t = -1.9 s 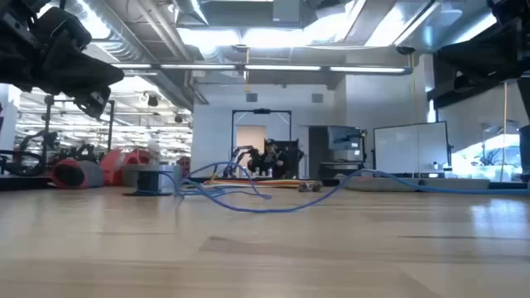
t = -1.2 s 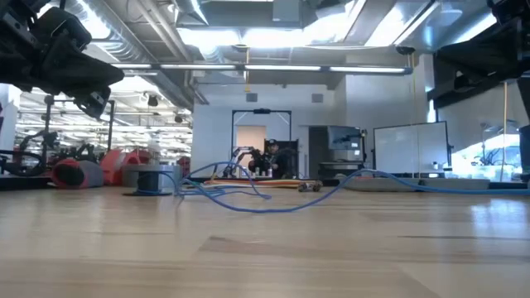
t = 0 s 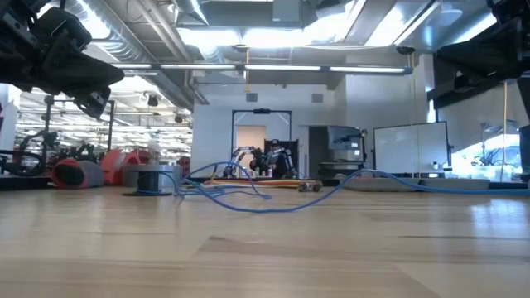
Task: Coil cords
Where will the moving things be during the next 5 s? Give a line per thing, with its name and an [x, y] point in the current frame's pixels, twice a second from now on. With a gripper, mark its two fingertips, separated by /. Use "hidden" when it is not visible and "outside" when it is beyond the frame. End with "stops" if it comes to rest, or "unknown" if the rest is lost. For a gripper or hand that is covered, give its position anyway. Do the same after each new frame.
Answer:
black spool: [150, 183] [150, 183] [150, 183] [150, 183] [150, 183] [150, 183] [156, 183] [169, 184] [174, 182] [177, 171] [207, 149]
robot's left gripper: [122, 80]/[122, 79] [122, 80]/[122, 79] [131, 43]/[130, 43] [143, 6]/[142, 6] [169, 77]/[169, 77] [149, 133]/[149, 133] [140, 171]/[140, 171] [169, 175]/[169, 175] [162, 183]/[163, 182] [162, 183]/[162, 183] [178, 129]/[178, 129]
robot's right gripper: [440, 56]/[437, 58] [440, 56]/[437, 58] [432, 55]/[430, 57] [400, 41]/[400, 42] [294, 69]/[294, 70] [220, 136]/[221, 132] [216, 156]/[216, 151] [210, 158]/[206, 150] [201, 176]/[197, 162] [196, 167]/[196, 165] [224, 134]/[224, 134]

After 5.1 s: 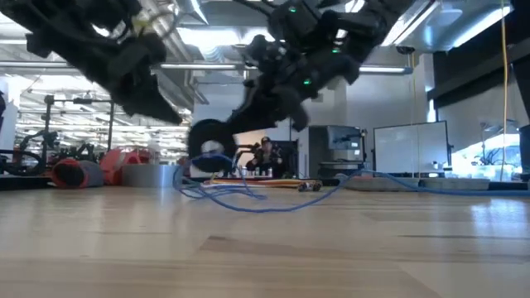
black spool: [211, 146] [270, 80] [305, 36] [316, 31] [319, 36] [316, 36] [317, 41] [317, 73] [305, 85] [300, 74] [310, 52]
blue cable: [288, 188] [307, 182] [319, 177] [323, 176] [326, 177] [326, 178] [323, 179] [314, 182] [316, 180] [323, 179] [326, 181]
robot's left gripper: [181, 120]/[181, 120] [220, 72]/[220, 71] [280, 57]/[286, 52] [304, 88]/[312, 82] [309, 76]/[317, 67] [318, 80]/[326, 70] [318, 90]/[318, 89] [272, 74]/[273, 74] [289, 47]/[289, 47] [324, 50]/[324, 50] [331, 82]/[332, 82]
robot's right gripper: [234, 132]/[234, 132] [302, 76]/[302, 76] [320, 26]/[320, 26] [332, 45]/[332, 45] [331, 38]/[331, 38] [329, 37]/[329, 37] [328, 37]/[328, 37] [330, 72]/[330, 72] [319, 85]/[319, 85] [315, 74]/[315, 74] [322, 42]/[322, 42]

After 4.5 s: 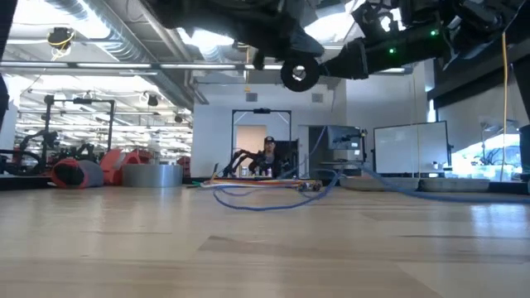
black spool: [300, 73] [311, 50] [322, 28] [329, 14] [329, 15] [327, 16] [327, 45] [328, 81] [310, 97] [302, 56] [323, 42]
blue cable: [323, 179] [326, 181] [329, 183] [333, 183] [335, 184] [335, 184] [328, 185] [319, 186] [325, 185] [328, 184] [330, 184]
robot's left gripper: [327, 51]/[327, 51] [330, 86]/[331, 86] [322, 101]/[323, 100] [321, 96]/[327, 94] [336, 94]/[340, 91] [339, 104]/[344, 102] [313, 115]/[313, 115] [274, 97]/[274, 97] [315, 74]/[315, 74] [327, 82]/[327, 82] [318, 93]/[318, 93]
robot's right gripper: [314, 73]/[314, 73] [324, 37]/[324, 37] [343, 13]/[343, 14] [342, 16]/[342, 16] [342, 17]/[342, 17] [341, 18]/[341, 18] [340, 26]/[340, 26] [339, 81]/[339, 81] [323, 89]/[323, 89] [312, 50]/[312, 50] [340, 37]/[340, 37]

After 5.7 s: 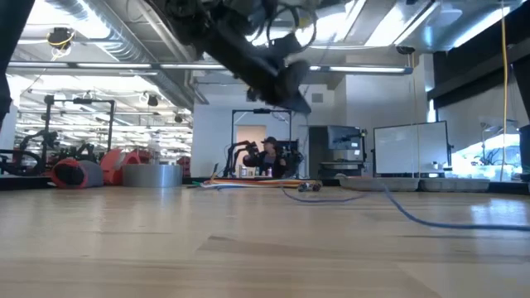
black spool: hidden [350, 1] [349, 1] [340, 13] [321, 22] [317, 11] [320, 13] [323, 20] [325, 27] [326, 34] [326, 37]
blue cable: [352, 180] [350, 182] [352, 182] [364, 182] [361, 183] [359, 183] [357, 183] [353, 183] stops
robot's left gripper: [308, 112]/[308, 112] [299, 120]/[300, 120] [306, 109]/[311, 108] [319, 64]/[327, 59] [331, 93]/[340, 90] [330, 112]/[335, 111] [333, 113]/[334, 113] [312, 124]/[312, 124] [306, 128]/[306, 128] [306, 128]/[306, 128] [308, 118]/[308, 118]
robot's right gripper: outside outside outside [350, 15]/[350, 15] [331, 23]/[331, 23] [330, 12]/[330, 12] [330, 7]/[330, 7] [336, 16]/[336, 16] [339, 34]/[339, 34] stops

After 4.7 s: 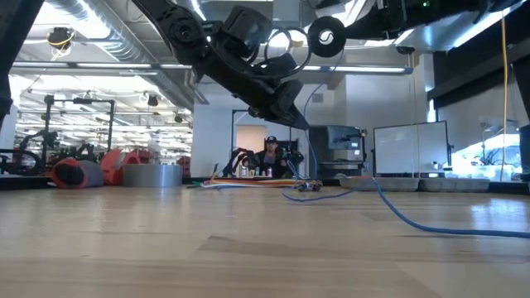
black spool: [326, 37] [326, 37] [326, 33] [325, 29] [324, 21] [322, 10] [320, 4] [316, 6] [328, 45] [329, 99] [329, 87]
robot's left gripper: [306, 128]/[306, 128] [304, 109]/[304, 109] [304, 108]/[304, 108] [305, 108]/[305, 108] [312, 103]/[318, 101] [326, 96]/[329, 94] [326, 93]/[329, 91] [328, 90]/[330, 90] [298, 92]/[298, 92] [308, 81]/[308, 81] [292, 99]/[292, 99]
robot's right gripper: [339, 36]/[339, 36] [339, 36]/[339, 36] [339, 33]/[339, 33] [338, 28]/[338, 28] [337, 11]/[337, 11] [336, 4]/[336, 4] [335, 3]/[335, 4] [332, 7]/[332, 7] [340, 48]/[340, 48] [338, 91]/[338, 91] [329, 76]/[329, 76]

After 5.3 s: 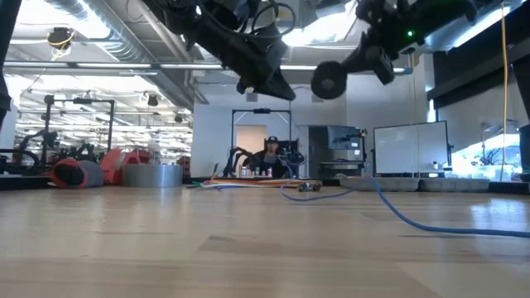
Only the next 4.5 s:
black spool: [329, 80] [311, 80] hidden hidden hidden [338, 55] [325, 102] [304, 63] hidden hidden
blue cable: [350, 185] [354, 183] [354, 181] [352, 178] [351, 179] [349, 181] [352, 186] [359, 183] [371, 176] [374, 172]
robot's left gripper: [294, 97]/[294, 97] [316, 67]/[316, 67] [322, 59]/[322, 58] [322, 56]/[322, 56] [320, 65]/[320, 65] [292, 105]/[292, 105] [295, 89]/[295, 89] [317, 61]/[317, 60] [316, 63]/[317, 63] [317, 83]/[317, 83]
robot's right gripper: [341, 74]/[341, 74] [324, 75]/[324, 74] [310, 28]/[310, 28] outside outside [348, 53]/[348, 53] [337, 102]/[337, 102] [310, 51]/[310, 50] [317, 8]/[317, 8] outside

